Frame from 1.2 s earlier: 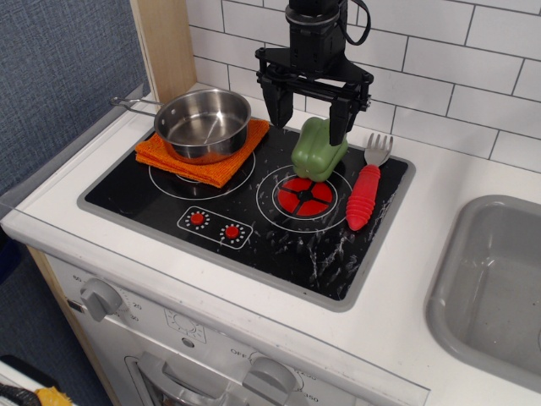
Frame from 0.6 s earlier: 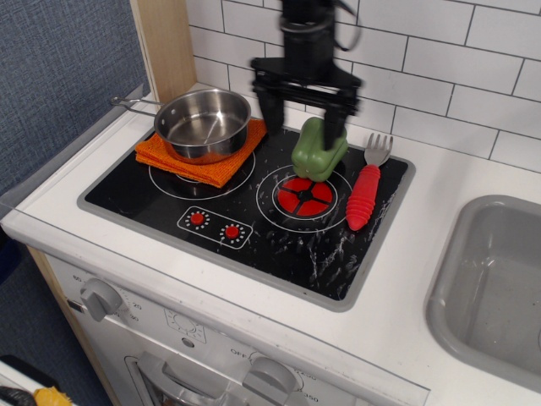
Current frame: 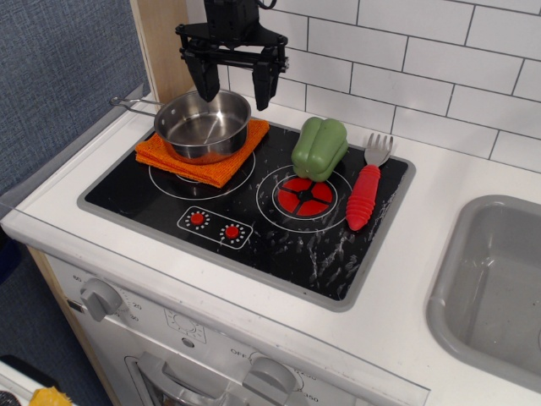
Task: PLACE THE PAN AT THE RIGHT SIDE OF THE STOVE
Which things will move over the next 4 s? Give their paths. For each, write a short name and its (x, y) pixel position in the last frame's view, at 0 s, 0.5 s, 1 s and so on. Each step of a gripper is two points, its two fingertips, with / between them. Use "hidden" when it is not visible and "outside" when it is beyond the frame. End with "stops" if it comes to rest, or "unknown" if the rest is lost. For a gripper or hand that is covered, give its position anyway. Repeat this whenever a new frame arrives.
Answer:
small steel pan: (201, 126) (201, 125) (198, 118) (195, 111) (192, 104) (234, 164) (277, 225) (300, 254) (309, 262)
black robot gripper: (209, 101)/(261, 110) (216, 124)/(266, 133) (222, 120)/(258, 128) (228, 117)/(250, 122) (233, 113)/(242, 117) (278, 183)/(287, 190) (322, 253)/(333, 263) (338, 271)/(363, 284) (335, 254)/(383, 272)

